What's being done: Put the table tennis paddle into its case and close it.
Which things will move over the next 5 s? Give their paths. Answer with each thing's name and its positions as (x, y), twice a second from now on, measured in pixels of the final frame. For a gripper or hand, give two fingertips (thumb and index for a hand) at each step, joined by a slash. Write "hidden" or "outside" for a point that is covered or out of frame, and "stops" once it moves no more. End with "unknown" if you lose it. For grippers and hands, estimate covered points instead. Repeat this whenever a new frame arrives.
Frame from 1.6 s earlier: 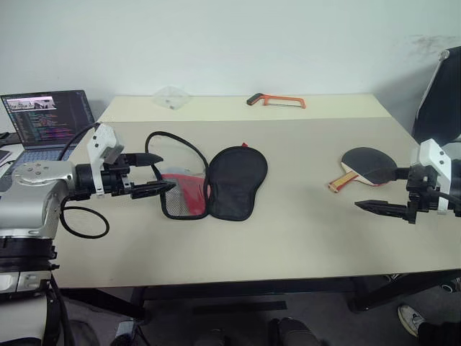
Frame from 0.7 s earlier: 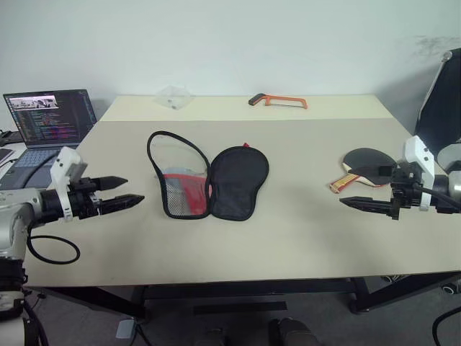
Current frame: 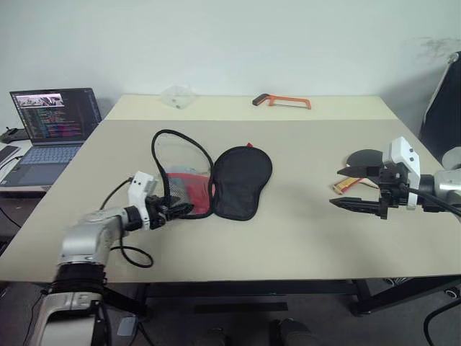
red and black paddle case: (214, 178) (232, 171) (251, 163) (255, 161) (240, 171) (227, 176) (228, 173) (229, 169) (253, 162) stops
grey and white plush keychain: (181, 182) (189, 175) (196, 169) (199, 166) (191, 169) (183, 172) (183, 172) (184, 172) (213, 159) (221, 156) (219, 156)
left gripper: (180, 199)/(194, 206) (204, 190)/(217, 195) (229, 181)/(239, 185) (232, 184)/(241, 188) (206, 193)/(216, 203) (188, 192)/(200, 207) (181, 186)/(193, 202) (174, 180)/(186, 196) (173, 179)/(185, 195) (175, 179)/(187, 196) (177, 178)/(188, 195)
right gripper: (336, 172)/(329, 200) (336, 173)/(328, 200) (336, 173)/(327, 200) (328, 173)/(319, 199) (294, 170)/(292, 186) (270, 169)/(272, 178) (271, 169)/(274, 176) (273, 169)/(275, 175) (289, 167)/(291, 171) (294, 167)/(296, 172) (304, 165)/(301, 172)

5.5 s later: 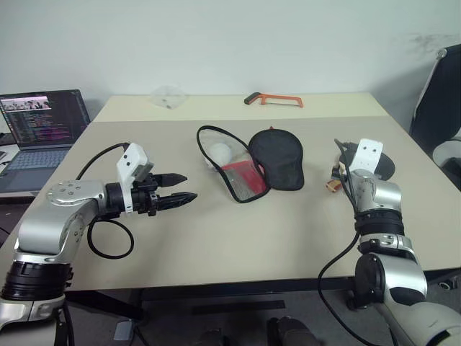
red and black paddle case: (254, 163) (251, 163) (251, 163) (251, 163) (250, 163) (247, 163) (245, 163) (245, 163) (248, 163) (253, 162) (264, 160)
table tennis paddle: (364, 166) (361, 165) (328, 150) (286, 131) (272, 137) (270, 143) (269, 149) (269, 152) (272, 152) (277, 153) (282, 153)
grey and white plush keychain: (219, 156) (216, 156) (216, 156) (215, 156) (213, 156) (211, 156) (210, 156) (210, 156) (213, 156) (218, 156) (221, 155)
left gripper: (187, 178)/(198, 195) (191, 178)/(201, 195) (190, 179)/(200, 195) (189, 181)/(200, 197) (188, 183)/(199, 200) (187, 184)/(198, 201) (186, 184)/(197, 201) (186, 182)/(197, 199) (188, 179)/(197, 192) (199, 176)/(205, 183) (241, 164)/(247, 168)
right gripper: (347, 169)/(332, 175) (339, 174)/(326, 180) (314, 163)/(306, 167) (286, 147)/(278, 150) (275, 154)/(268, 157) (275, 159)/(267, 162) (276, 163)/(265, 167) (280, 163)/(259, 167) (289, 155)/(273, 172) (302, 168)/(289, 195) (313, 156)/(297, 181)

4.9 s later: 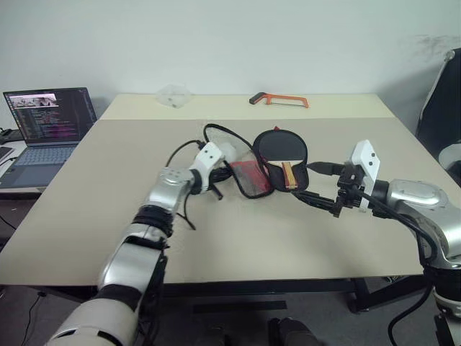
red and black paddle case: (260, 161) (279, 159) (276, 157) (272, 157) (267, 157) (264, 158) (261, 161) (260, 191) (261, 221) (263, 227) (263, 228)
table tennis paddle: (282, 153) (279, 153) (276, 152) (272, 152) (267, 152) (264, 153) (261, 156) (260, 184) (260, 212) (262, 217) (262, 218)
grey and white plush keychain: (223, 155) (214, 156) (211, 156) (207, 157) (204, 158) (202, 159) (202, 159) (204, 162) (207, 168) (210, 173) (210, 173)
left gripper: (229, 168)/(235, 172) (290, 148)/(297, 155) (227, 147)/(239, 160) (194, 178)/(207, 200) (189, 189)/(202, 213) (189, 189)/(203, 213) (191, 189)/(204, 213) (191, 189)/(203, 213) (193, 189)/(204, 214) (193, 189)/(203, 213) (193, 185)/(204, 210)
right gripper: (306, 166)/(292, 192) (343, 117)/(317, 136) (316, 144)/(309, 151) (301, 162)/(298, 168) (280, 166)/(279, 174) (275, 172)/(276, 177) (270, 181)/(271, 187) (271, 219)/(272, 226) (280, 257)/(281, 263) (289, 260)/(287, 268) (310, 236)/(295, 254)

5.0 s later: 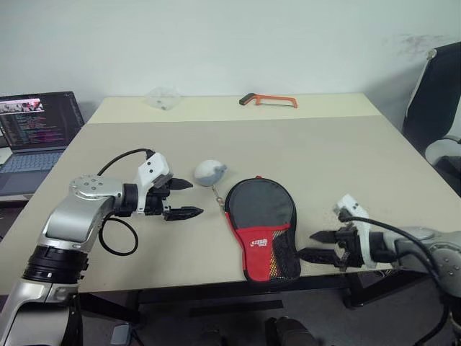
grey and white plush keychain: (210, 173) (210, 173) (214, 174) (217, 174) (226, 170) (232, 167) (243, 159) (255, 159) (267, 161) stops
white handheld controller: hidden hidden hidden hidden hidden hidden hidden (0, 182) (1, 182) (2, 174) (3, 171)
left gripper: (193, 185)/(204, 210) (195, 179)/(207, 203) (198, 160)/(215, 177) (216, 167)/(230, 181) (223, 164)/(234, 174) (228, 163)/(239, 173) (240, 156)/(250, 167) (253, 156)/(261, 166) (267, 160)/(274, 169) stops
right gripper: (310, 236)/(295, 254) (264, 191)/(243, 206) (256, 197)/(238, 209) (257, 198)/(237, 209) (257, 198)/(238, 210) (256, 200)/(238, 212) (256, 200)/(238, 212) (256, 201)/(238, 215) stops
human hand: outside outside outside outside outside outside outside outside (0, 193)/(9, 167) (0, 188)/(12, 156) (0, 186)/(13, 150)

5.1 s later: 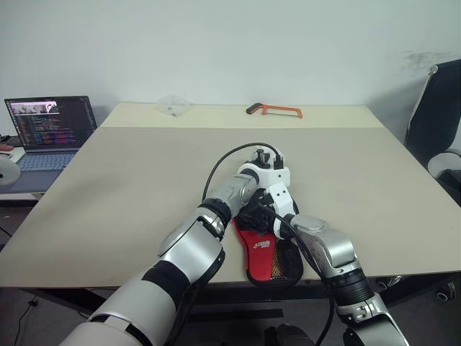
grey and white plush keychain: (269, 160) (276, 160) (281, 159) (286, 159) (287, 160) (287, 159) (285, 160) (288, 160) (294, 164) (295, 166) (289, 167)
white handheld controller: (4, 171) (10, 169) (14, 168) (16, 167) (17, 164) (13, 164) (9, 164) (19, 154) (32, 152) (52, 153) (34, 161)
left gripper: (268, 158)/(275, 168) (274, 156)/(281, 167) (278, 154)/(285, 165) (283, 156)/(288, 166) (285, 158)/(290, 167) (284, 158)/(289, 167) (282, 157)/(287, 167) (286, 156)/(291, 165) (290, 162)/(298, 168) (292, 163)/(300, 168) (288, 162)/(294, 172)
right gripper: (256, 202)/(238, 216) (257, 202)/(239, 216) (258, 203)/(241, 218) (260, 205)/(242, 221) (264, 212)/(246, 229) (276, 214)/(257, 229) (272, 210)/(256, 223) (272, 210)/(257, 224) (273, 211)/(258, 226) stops
human hand: (0, 186)/(14, 149) (7, 185)/(26, 147) (14, 183)/(34, 147) (18, 183)/(37, 147) (20, 180)/(39, 145) (14, 180)/(33, 145) (6, 179)/(28, 143) (20, 170)/(43, 135) (36, 167)/(56, 136) (55, 167)/(76, 138) (36, 174)/(55, 143)

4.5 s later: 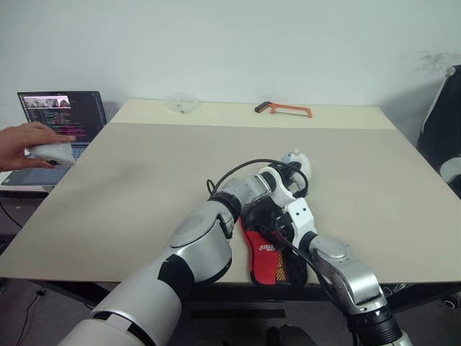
grey and white plush keychain: (295, 166) (289, 167) (283, 167) (279, 168) (281, 166) (282, 163) (281, 163) (277, 163) (273, 164) (281, 165) (294, 165)
white handheld controller: (52, 153) (34, 161) (16, 169) (2, 175) hidden hidden hidden hidden (2, 164) (6, 166) hidden
left gripper: (292, 163)/(300, 168) (288, 162)/(294, 172) (283, 161)/(288, 177) (276, 161)/(281, 180) (258, 153)/(267, 175) (252, 160)/(263, 184) (268, 196)/(281, 216) (276, 205)/(289, 223) (273, 205)/(283, 221) stops
right gripper: (274, 211)/(258, 226) (273, 213)/(256, 228) (272, 215)/(255, 230) (271, 217)/(253, 231) (276, 216)/(258, 231) (299, 182)/(279, 195) (310, 134)/(290, 143) (289, 144)/(272, 151) (278, 156)/(266, 163) (283, 158)/(274, 164) (295, 157)/(287, 163)
human hand: (55, 167)/(76, 138) (36, 174)/(55, 143) (16, 181)/(35, 148) (0, 186)/(19, 151) outside outside outside (8, 157)/(23, 181) (18, 165)/(34, 188) (23, 170)/(38, 190) (19, 178)/(33, 192)

